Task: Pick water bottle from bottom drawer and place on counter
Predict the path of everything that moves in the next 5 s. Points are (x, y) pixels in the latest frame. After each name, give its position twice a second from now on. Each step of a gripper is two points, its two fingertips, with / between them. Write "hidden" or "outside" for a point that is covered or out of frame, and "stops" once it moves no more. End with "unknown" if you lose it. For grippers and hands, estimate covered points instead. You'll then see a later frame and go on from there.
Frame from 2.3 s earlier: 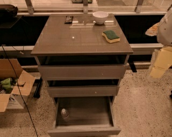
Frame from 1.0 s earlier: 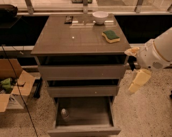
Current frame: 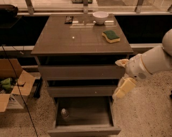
robot gripper: (116, 63)/(114, 98) (108, 71)/(104, 104) (102, 80)/(97, 109) (98, 88)/(92, 113) (97, 91)/(91, 115) (94, 95)/(88, 118) (90, 101)/(82, 121) (88, 106)/(78, 123) (87, 107)/(77, 123) (80, 109)/(70, 126) (75, 109)/(64, 127)

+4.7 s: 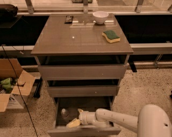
clear plastic water bottle: (65, 115) (65, 115) (65, 115) (64, 115) (67, 115) (71, 114) (75, 114) (81, 106) (86, 97) (85, 82) (84, 68)
robot gripper: (78, 109)/(67, 126) (74, 109)/(62, 127) (70, 108)/(58, 126) (65, 109)/(57, 120) (67, 109)/(61, 117) (71, 108)/(65, 115) (76, 107)/(70, 113) (81, 99)/(76, 106) (85, 89)/(80, 97) (83, 74)/(78, 84) (81, 60)/(76, 71)

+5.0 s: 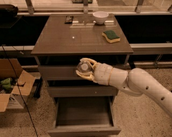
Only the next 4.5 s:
clear plastic water bottle: (84, 68) (80, 54) (81, 48) (81, 40) (80, 32) (79, 26) (80, 26) (81, 28) (79, 32) (77, 34)
robot gripper: (81, 60)/(76, 71) (76, 47)/(71, 60) (77, 40)/(72, 54) (77, 31)/(73, 46) (75, 23)/(72, 38) (74, 18)/(72, 32) (76, 18)/(74, 31) (79, 17)/(77, 33) (84, 14)/(81, 41) (87, 12)/(83, 45)

